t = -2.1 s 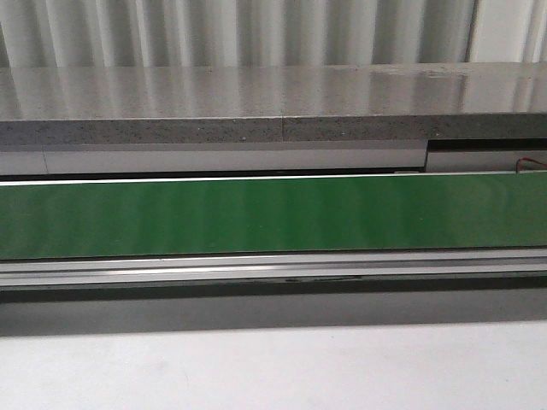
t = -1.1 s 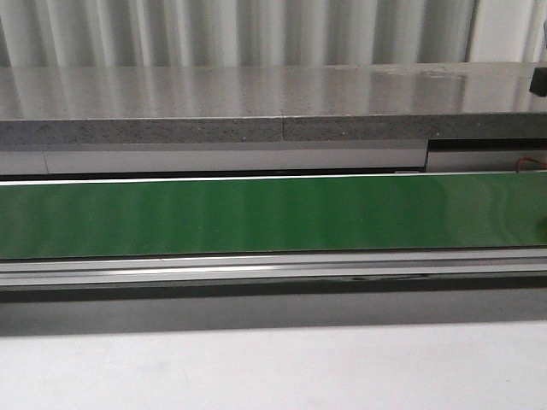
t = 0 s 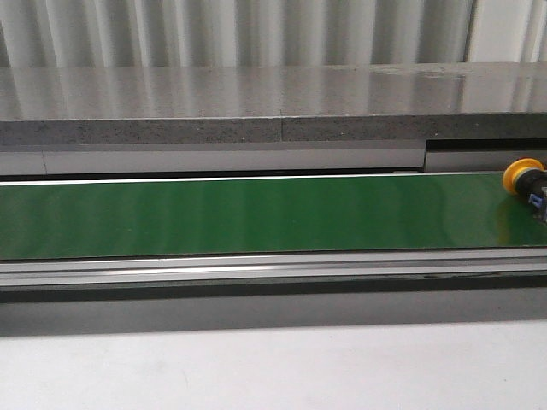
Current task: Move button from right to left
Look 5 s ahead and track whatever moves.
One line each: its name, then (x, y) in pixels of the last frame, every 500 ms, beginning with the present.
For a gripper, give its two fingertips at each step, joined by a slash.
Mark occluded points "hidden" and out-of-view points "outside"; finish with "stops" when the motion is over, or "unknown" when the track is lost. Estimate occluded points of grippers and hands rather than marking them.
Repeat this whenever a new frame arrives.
yellow-capped push button with blue base: (541, 194) (515, 196) (488, 197) (459, 198) (429, 199) (399, 199) (369, 200) (338, 202) (313, 202) (284, 202) (256, 203)
robot's left gripper: outside outside outside outside outside outside outside outside outside (131, 163)/(188, 145) (225, 218)/(286, 200)

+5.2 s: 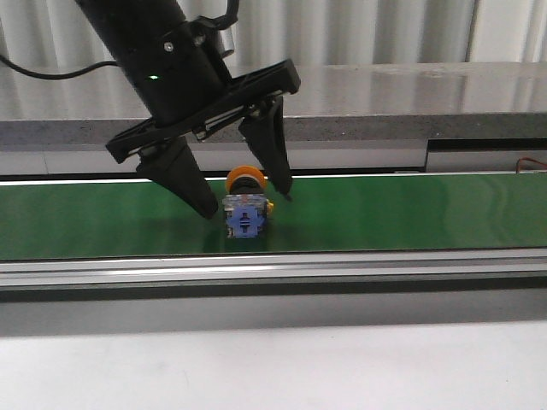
yellow-capped push button with blue base: (246, 203) (219, 179) (197, 159) hidden hidden hidden hidden hidden hidden hidden hidden
robot's left gripper: (230, 233)/(291, 216) (218, 240)/(254, 233) (166, 168)/(199, 161) outside outside outside outside outside outside outside outside

